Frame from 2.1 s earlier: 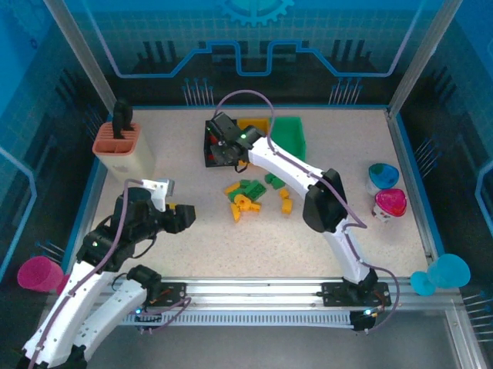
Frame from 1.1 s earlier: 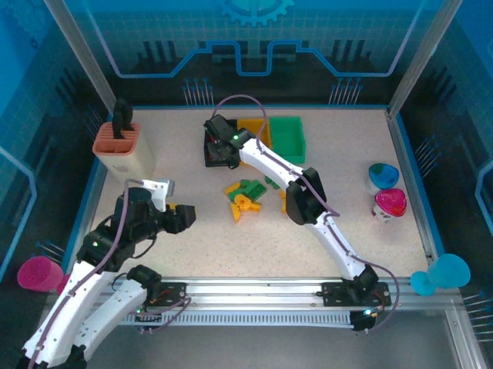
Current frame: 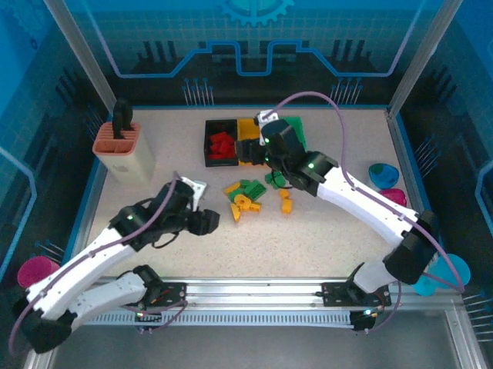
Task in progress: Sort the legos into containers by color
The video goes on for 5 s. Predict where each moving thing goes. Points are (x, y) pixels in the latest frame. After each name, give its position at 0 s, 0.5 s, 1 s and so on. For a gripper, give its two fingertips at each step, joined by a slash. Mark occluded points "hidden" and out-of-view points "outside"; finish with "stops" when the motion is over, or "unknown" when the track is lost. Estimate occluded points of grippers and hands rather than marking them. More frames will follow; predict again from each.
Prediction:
yellow curved lego: (235, 211) hidden hidden hidden hidden hidden hidden (226, 146) (227, 147) stops
robot's left gripper: (199, 213)/(216, 218) (223, 222)/(240, 226) (230, 220)/(246, 223) (231, 214)/(241, 216) (228, 204)/(234, 205) (212, 174)/(218, 174) (215, 150)/(221, 149) (220, 142)/(227, 141) (216, 138)/(234, 136) (207, 148)/(225, 147) (199, 180)/(216, 181)
robot's right gripper: (241, 143)/(263, 139) (270, 172)/(291, 169) (277, 185)/(298, 184) (280, 190)/(301, 190) (282, 193)/(303, 193) (284, 206)/(304, 206) (280, 219)/(299, 218) (285, 217)/(305, 217) (287, 219)/(307, 219) (270, 214)/(291, 209) (240, 206)/(258, 194)

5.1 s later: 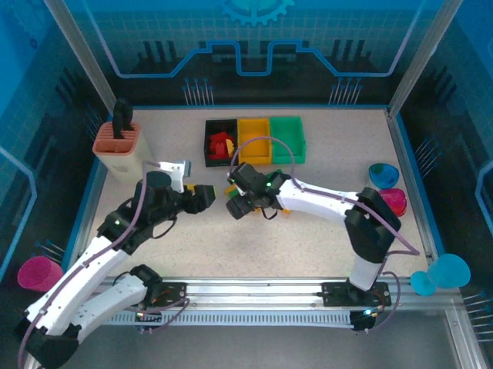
robot's left gripper: (197, 188)/(213, 189) (188, 200)/(205, 201) (188, 201)/(205, 202) (187, 203)/(203, 204) (185, 204)/(201, 204) (191, 204)/(209, 203) (198, 178)/(214, 174) (210, 157)/(224, 152) (219, 141)/(228, 138) (222, 146)/(229, 144) (225, 151)/(232, 149)
robot's right gripper: (235, 208)/(254, 195) (234, 212)/(251, 198) (238, 212)/(252, 199) (240, 210)/(248, 203) (237, 190)/(245, 183) (238, 209)/(246, 203) (238, 212)/(246, 206) (240, 217)/(254, 206) (254, 180)/(273, 170) (282, 196)/(301, 188) (284, 198)/(304, 192)

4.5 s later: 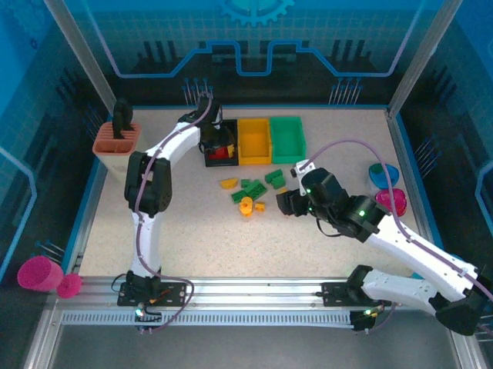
yellow curved lego: (230, 148) (230, 149) (230, 150) (229, 148) (229, 138) (248, 134) (257, 141) stops
robot's left gripper: (222, 146)/(229, 144) (225, 151)/(232, 149) (227, 149)/(231, 148) (226, 148)/(227, 148) (228, 138)/(229, 137) (252, 131)/(252, 131) (255, 141)/(259, 139) (245, 129)/(255, 125) (206, 163)/(219, 162) (179, 184)/(193, 183) (177, 188)/(191, 186)
robot's right gripper: (281, 195)/(301, 188) (284, 198)/(304, 192) (285, 200)/(304, 194) (285, 200)/(304, 194) (287, 203)/(305, 198) (288, 203)/(307, 198) (293, 206)/(311, 201) (282, 212)/(303, 205) (248, 216)/(268, 206) (234, 218)/(256, 212) (238, 215)/(255, 211)

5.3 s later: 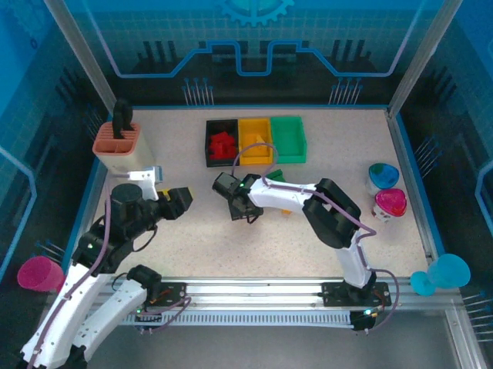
yellow curved lego: hidden hidden (229, 183) (229, 183) (229, 183) (229, 183) hidden (229, 183) (228, 185) (226, 190) (232, 172)
robot's left gripper: (176, 191)/(190, 190) (176, 192)/(191, 191) (182, 205)/(195, 204) (186, 213)/(199, 211) (186, 214)/(198, 212) (198, 209)/(214, 206) (211, 192)/(228, 191) (218, 182)/(236, 182) (221, 183)/(237, 184) (224, 189)/(231, 190) (230, 165)/(236, 165)
robot's right gripper: (240, 214)/(254, 211) (244, 209)/(253, 207) (244, 161)/(254, 159) (248, 151)/(256, 150) (244, 152)/(259, 150) (240, 147)/(260, 143) (263, 180)/(284, 176) (275, 207)/(294, 204) (275, 213)/(294, 212) stops

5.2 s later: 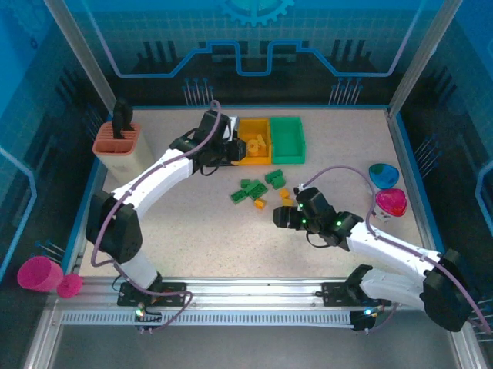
yellow curved lego: (236, 158) (249, 151) (257, 148) stops
yellow lego brick: (287, 206) (287, 206) (287, 206) (287, 206) hidden hidden hidden hidden hidden (245, 151) (245, 151)
robot's left gripper: (238, 150)/(244, 150) (256, 138)/(261, 138) (258, 131)/(263, 131) (247, 136)/(262, 136) (225, 150)/(241, 150) (201, 183)/(217, 184) (197, 195)/(212, 196) (198, 208)/(212, 208) (202, 222)/(217, 224) (201, 223)/(216, 225) (217, 223)/(234, 228)
robot's right gripper: (277, 214)/(295, 215) (284, 218)/(302, 219) (286, 223)/(305, 224) (288, 224)/(307, 225) (283, 200)/(303, 201) (283, 208)/(297, 208) (285, 207)/(293, 207) (265, 156)/(274, 155) (248, 143)/(257, 141) (242, 148)/(256, 146) (247, 128)/(266, 127)

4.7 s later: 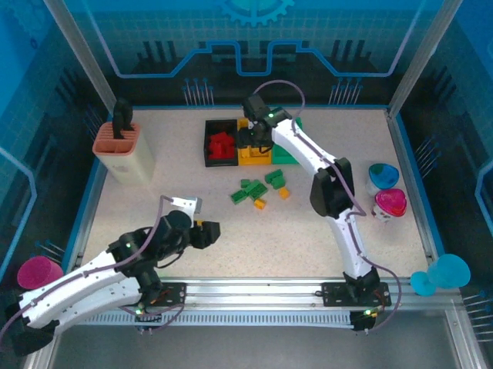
robot's left gripper: (203, 223)/(218, 226) (232, 223)/(250, 229) (247, 218)/(266, 224) (250, 211)/(267, 217) (257, 203)/(269, 207) (262, 205)/(269, 208) (259, 149)/(267, 150) (251, 135)/(258, 135) (250, 136)/(266, 135) (244, 126)/(263, 130) (229, 189)/(246, 195)
robot's right gripper: (242, 144)/(257, 143) (256, 137)/(277, 136) (276, 173)/(297, 172) (286, 181)/(306, 182) (288, 189)/(309, 190) (291, 193)/(311, 194) (301, 202)/(321, 205) (305, 215)/(323, 218) (301, 218)/(320, 221) (292, 205)/(313, 205) (280, 194)/(294, 191)

